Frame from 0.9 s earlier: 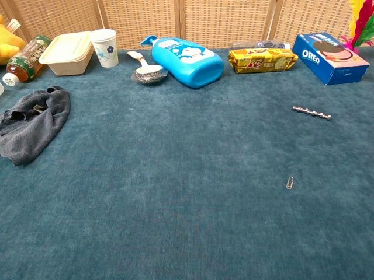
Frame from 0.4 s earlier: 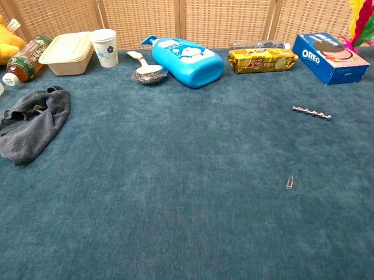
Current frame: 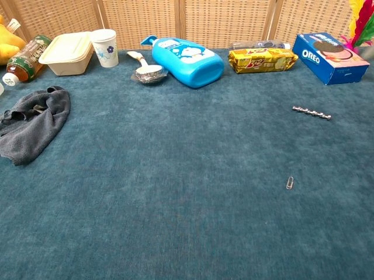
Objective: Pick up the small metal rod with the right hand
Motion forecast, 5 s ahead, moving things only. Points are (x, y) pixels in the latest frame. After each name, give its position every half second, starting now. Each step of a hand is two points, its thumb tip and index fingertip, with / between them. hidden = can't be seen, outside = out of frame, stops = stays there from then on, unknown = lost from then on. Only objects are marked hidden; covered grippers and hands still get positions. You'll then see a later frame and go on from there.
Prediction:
small beaded metal rod: (311, 113) (311, 113) (311, 113) (311, 113) (311, 113) (311, 113) (311, 113) (311, 113) (311, 114) (310, 114) (302, 109)
right robot hand: outside (306, 87)/(297, 63) (298, 96)/(294, 80) (299, 104)/(299, 93) (301, 109)/(301, 100) (300, 111)/(301, 102) (299, 111)/(300, 103) (298, 113)/(300, 106) (298, 113)/(300, 108) (296, 113)/(299, 109) (292, 105)/(292, 101)

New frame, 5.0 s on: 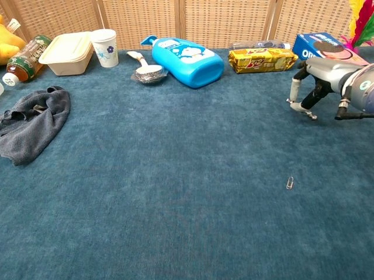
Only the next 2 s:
small beaded metal rod: (302, 109) (290, 96) (298, 110) (299, 131) (293, 150)
right robot hand: (292, 105)/(292, 101) (290, 89)/(289, 84) (299, 102)/(297, 96) (302, 122)/(299, 116) (297, 142)/(293, 136)

